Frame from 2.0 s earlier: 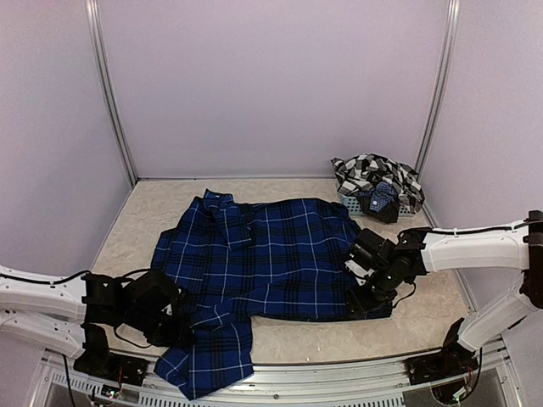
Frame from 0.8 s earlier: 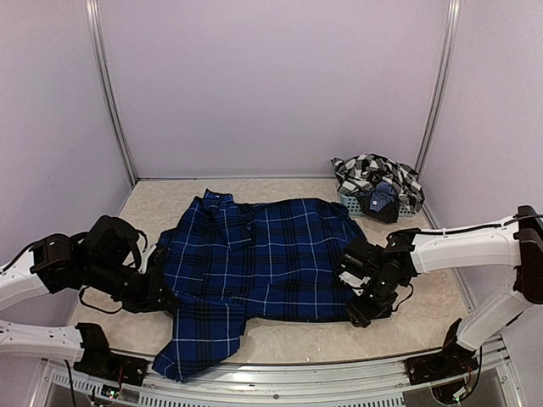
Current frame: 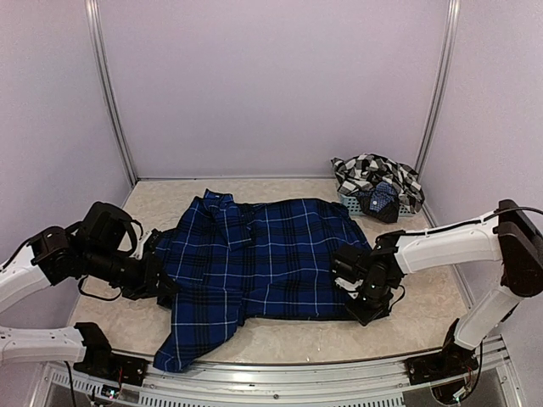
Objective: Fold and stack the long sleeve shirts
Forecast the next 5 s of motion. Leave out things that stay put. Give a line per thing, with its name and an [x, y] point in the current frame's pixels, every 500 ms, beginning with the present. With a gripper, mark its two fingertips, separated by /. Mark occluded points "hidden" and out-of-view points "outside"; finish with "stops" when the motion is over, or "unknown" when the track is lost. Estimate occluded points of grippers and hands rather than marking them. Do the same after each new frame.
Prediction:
blue plaid long sleeve shirt: [260, 270] [260, 269] [262, 264] [264, 259] [264, 257] stops
robot's left gripper: [178, 289]/[178, 289] [164, 281]/[164, 281] [161, 246]/[161, 245] [166, 230]/[166, 230] [176, 230]/[176, 230] [187, 217]/[187, 216] [192, 223]/[192, 223] [192, 224]/[192, 224] [187, 216]/[195, 208] [166, 266]/[183, 255] [156, 299]/[178, 288]
robot's right gripper: [361, 319]/[362, 318] [357, 331]/[357, 331] [356, 301]/[357, 301] [345, 277]/[345, 276] [346, 269]/[346, 268] [349, 267]/[349, 267] [352, 267]/[353, 266] [356, 264]/[364, 258] [305, 255]/[323, 242] [302, 273]/[319, 261] [299, 279]/[315, 267]

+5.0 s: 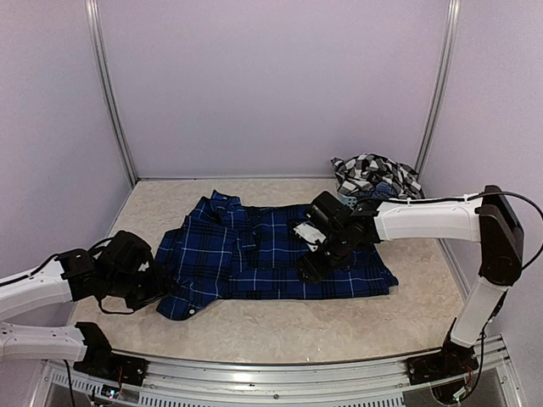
robot's left gripper: [155, 298]/[178, 286] [166, 305]/[177, 300] [165, 308]/[179, 302] [170, 311]/[174, 309] [192, 271]/[192, 271] [228, 229]/[228, 229] [250, 216]/[251, 216] [252, 216]/[252, 215] [249, 218]/[250, 217] [220, 189]/[220, 189] [207, 189]/[213, 181]
robot's right gripper: [299, 278]/[315, 267] [299, 281]/[314, 269] [299, 282]/[314, 271] [298, 287]/[313, 276] [294, 281]/[309, 270] [267, 247]/[287, 233] [257, 248]/[285, 234] [265, 260]/[294, 249] [272, 242]/[272, 242] [261, 183]/[261, 183] [290, 172]/[290, 171]

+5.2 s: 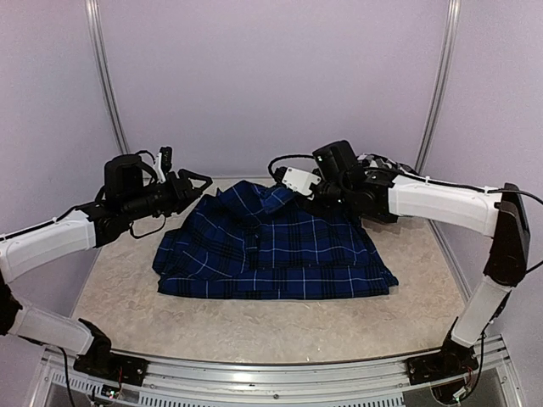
robot's left gripper: [201, 190]/[210, 180] [192, 207]/[205, 196] [190, 218]/[204, 207] [190, 220]/[204, 209] [190, 220]/[205, 209] [195, 223]/[209, 212] [200, 228]/[214, 216] [204, 231]/[218, 220] [212, 246]/[227, 237] [213, 250]/[229, 241] [213, 260]/[231, 252]
robot's right gripper: [303, 194]/[303, 193] [307, 233]/[307, 233] [320, 252]/[321, 248] [335, 266]/[347, 241] [335, 266]/[363, 248] [330, 274]/[351, 276] [326, 274]/[340, 278] [330, 279]/[342, 283] [329, 280]/[336, 284] [328, 280]/[334, 284] [326, 279]/[330, 282]

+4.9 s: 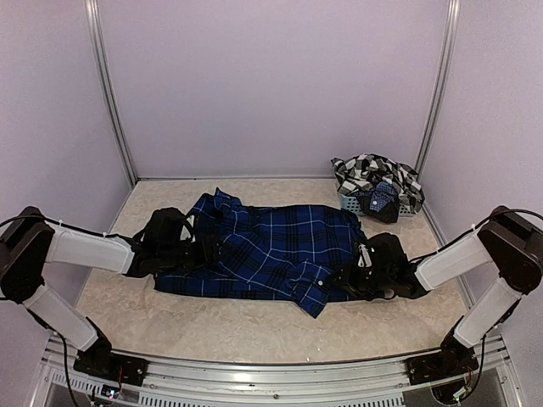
robot's left gripper: [214, 258]/[231, 250] [213, 262]/[231, 254] [212, 264]/[229, 257] [212, 265]/[229, 258] [210, 267]/[228, 260] [205, 249]/[225, 242] [197, 254]/[217, 249] [186, 258]/[206, 254] [189, 252]/[209, 249] [196, 250]/[217, 247] [201, 264]/[222, 262]
robot's right gripper: [327, 278]/[331, 282] [331, 273]/[337, 277] [331, 272]/[339, 277] [326, 273]/[331, 275] [333, 265]/[333, 265] [354, 252]/[354, 252] [355, 255]/[356, 255] [357, 250]/[357, 250] [359, 247]/[360, 247] [361, 252]/[361, 252] [358, 239]/[370, 237]

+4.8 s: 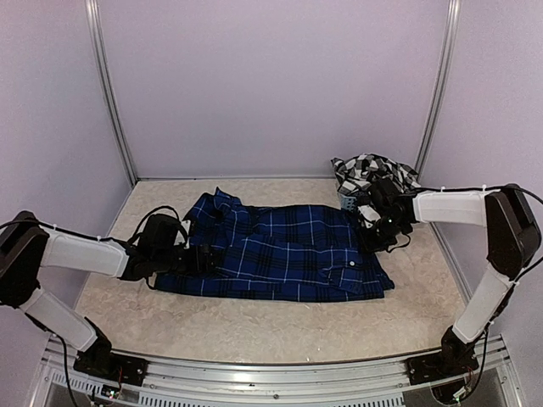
blue plaid long sleeve shirt: [270, 253] [269, 253] [269, 257] [270, 275] [270, 285] [270, 285] [270, 283] [269, 281] [268, 275] [267, 271] [267, 270]
robot's left gripper: [200, 260]/[221, 258] [200, 274]/[222, 274] [202, 280]/[225, 280] [200, 304]/[223, 304] [195, 295]/[221, 294] [196, 252]/[223, 247] [229, 257]/[239, 255] [229, 217]/[229, 216] [237, 160]/[237, 160] [229, 132]/[230, 132] [221, 142]/[222, 142]
robot's right gripper: [359, 250]/[365, 249] [348, 259]/[358, 257] [350, 285]/[358, 284] [360, 304]/[370, 305] [368, 300]/[382, 300] [351, 273]/[365, 272] [345, 275]/[358, 273] [337, 276]/[350, 275] [334, 278]/[348, 277] [333, 264]/[347, 262] [344, 221]/[363, 217]

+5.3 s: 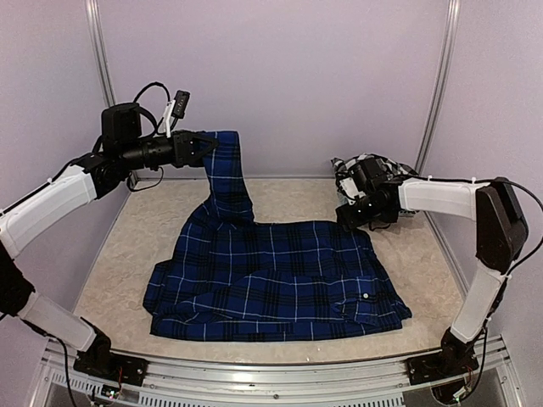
blue plaid long sleeve shirt: [267, 269] [268, 270] [270, 269] [273, 277] [276, 286] [278, 294] stops
robot's left gripper: [217, 142]/[217, 142] [216, 152]/[216, 152] [209, 159]/[209, 159] [209, 202]/[209, 202] [202, 243]/[202, 243] [190, 259]/[191, 259] [190, 270]/[191, 271] [187, 270]/[187, 270] [178, 265]/[179, 266] [183, 270]/[184, 271] [209, 279]/[210, 280]
robot's right gripper: [340, 222]/[357, 216] [359, 230]/[366, 226] [369, 227]/[370, 227] [377, 239]/[378, 237] [374, 246]/[379, 242] [382, 252]/[387, 249] [378, 266]/[384, 261] [366, 259]/[380, 251] [361, 243]/[375, 237] [356, 272]/[369, 267] [352, 272]/[365, 267]

